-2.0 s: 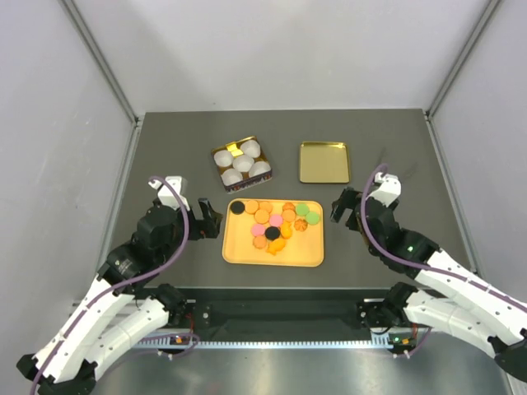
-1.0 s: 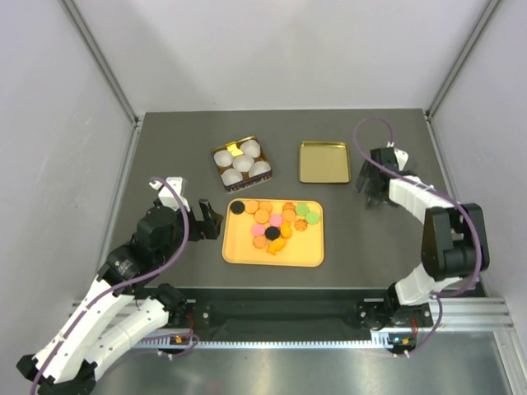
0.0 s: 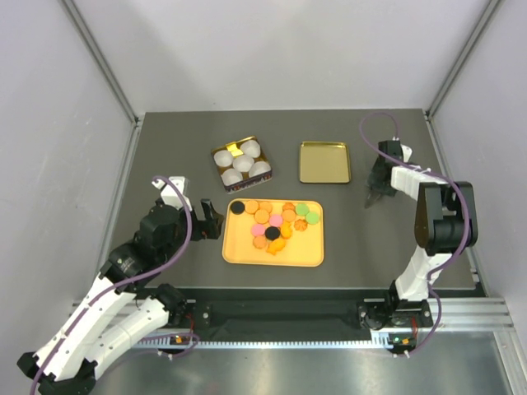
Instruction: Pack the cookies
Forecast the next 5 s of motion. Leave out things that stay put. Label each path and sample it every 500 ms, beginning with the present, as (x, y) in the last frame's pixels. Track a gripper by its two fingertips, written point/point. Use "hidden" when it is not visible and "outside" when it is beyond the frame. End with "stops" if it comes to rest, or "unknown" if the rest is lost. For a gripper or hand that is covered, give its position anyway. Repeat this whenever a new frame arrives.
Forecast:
metal tongs: (386, 179) (398, 166) (385, 171) (338, 172) (303, 197) (283, 222) (279, 229) (276, 233) (275, 232) (274, 231) (274, 227)
robot's right gripper: (373, 187)/(384, 192) (377, 175)/(389, 180) (368, 183)/(382, 186) (338, 186)/(350, 185) (289, 211)/(300, 206) (284, 235)/(295, 229) (281, 240)/(291, 234) (280, 244)/(289, 238) (276, 241)/(286, 235) (278, 241)/(286, 236) (279, 237)/(286, 232)

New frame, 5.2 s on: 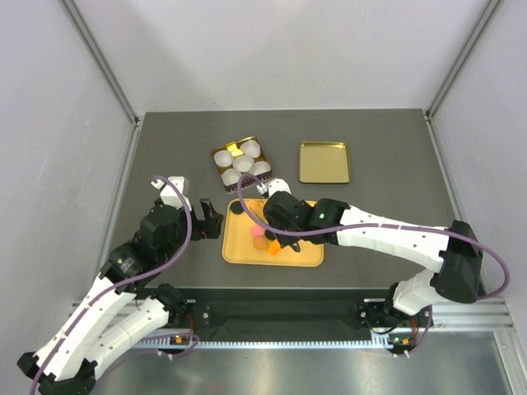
metal tongs: (274, 226) (268, 195) (264, 167) (260, 157) (261, 158) (262, 158) (270, 171) (279, 232) (281, 250) (281, 254) (281, 257)
round orange cookie: (259, 211) (250, 177) (254, 154) (250, 145) (252, 148) stops
robot's right gripper: (279, 235)/(287, 231) (271, 203)/(279, 199) (266, 175)/(274, 173) (261, 165)/(269, 163) (261, 164)/(270, 161) (260, 162)/(270, 159) (267, 180)/(279, 175) (284, 247)/(293, 241) (285, 263)/(295, 257) (285, 265)/(294, 259) (287, 268)/(295, 261)

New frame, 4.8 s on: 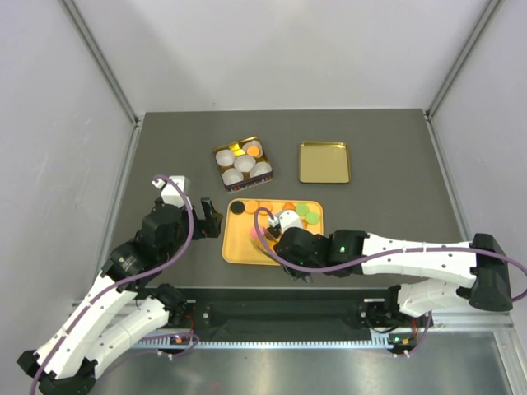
metal tongs: (281, 256) (281, 259) (282, 260) (282, 258) (284, 232) (276, 187) (269, 179) (272, 175) (272, 176) (274, 176) (291, 201)
round orange cookie: (259, 243) (260, 243) (261, 242) (261, 240) (261, 215) (260, 170) (258, 167) (262, 166) (263, 168) stops
robot's right gripper: (286, 267)/(295, 261) (286, 271)/(294, 264) (286, 271)/(295, 264) (288, 268)/(294, 263) (289, 243)/(295, 239) (279, 192)/(286, 189) (273, 185)/(280, 183) (275, 186)/(282, 184) (273, 187)/(282, 184) (274, 180)/(284, 176) (295, 206)/(305, 202)

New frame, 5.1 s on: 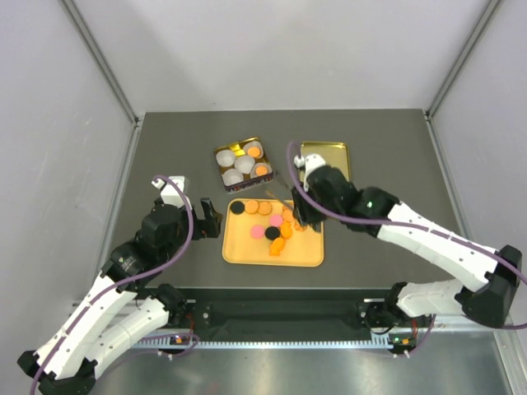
metal tongs: (293, 203) (292, 250) (299, 259) (300, 266) (294, 266) (295, 268) (295, 267) (294, 264) (294, 260) (293, 251) (283, 208)
orange fish-shaped cookie: (277, 246) (277, 246) (277, 246) (276, 246) (273, 247) (269, 249) (268, 249) (267, 248) (266, 244) (264, 236) (259, 191)
robot's right gripper: (295, 212)/(305, 208) (296, 263)/(305, 257) (306, 271)/(315, 266) (304, 278)/(314, 273) (297, 277)/(308, 271) (297, 280)/(307, 274) (297, 276)/(307, 269) (298, 275)/(306, 269) (300, 273)/(306, 268) (300, 265)/(306, 260) (291, 217)/(297, 214)

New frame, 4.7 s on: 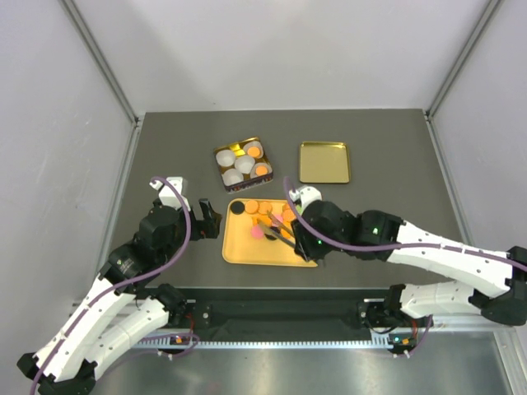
metal tongs: (291, 237) (275, 186) (258, 173) (257, 170) (258, 170) (266, 170) (279, 184) (299, 228) (304, 242) (305, 245) (306, 247)
orange fish-shaped cookie: (262, 221) (255, 168) (244, 160) (242, 157) (245, 158) (245, 161) stops
robot's right gripper: (297, 248)/(304, 244) (279, 191)/(286, 189) (263, 183)/(269, 180) (261, 179)/(267, 177) (261, 180)/(269, 177) (261, 180)/(270, 177) (285, 185)/(295, 182) (303, 244)/(312, 239) (308, 256)/(317, 252) (309, 259)/(318, 255) (311, 259)/(320, 255)

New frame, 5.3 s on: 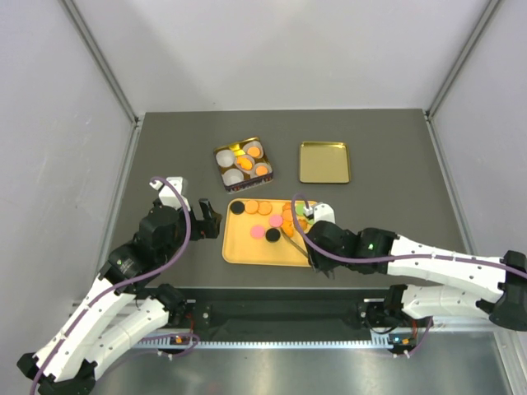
metal tongs: (306, 248) (306, 249) (309, 242) (296, 224) (268, 191) (243, 169) (238, 165) (238, 165) (238, 167) (239, 167) (247, 161)
orange fish-shaped cookie: (287, 229) (287, 229) (287, 220) (275, 202) (249, 173) (227, 153) (225, 150) (225, 150) (225, 152) (227, 157) (228, 160)
robot's right gripper: (311, 260)/(320, 256) (311, 260)/(318, 257) (315, 252)/(322, 249) (310, 245)/(317, 241) (282, 191)/(288, 189) (246, 178)/(252, 175) (243, 171)/(248, 169) (243, 171)/(248, 169) (242, 173)/(248, 171) (241, 175)/(250, 172) (246, 171)/(257, 168)

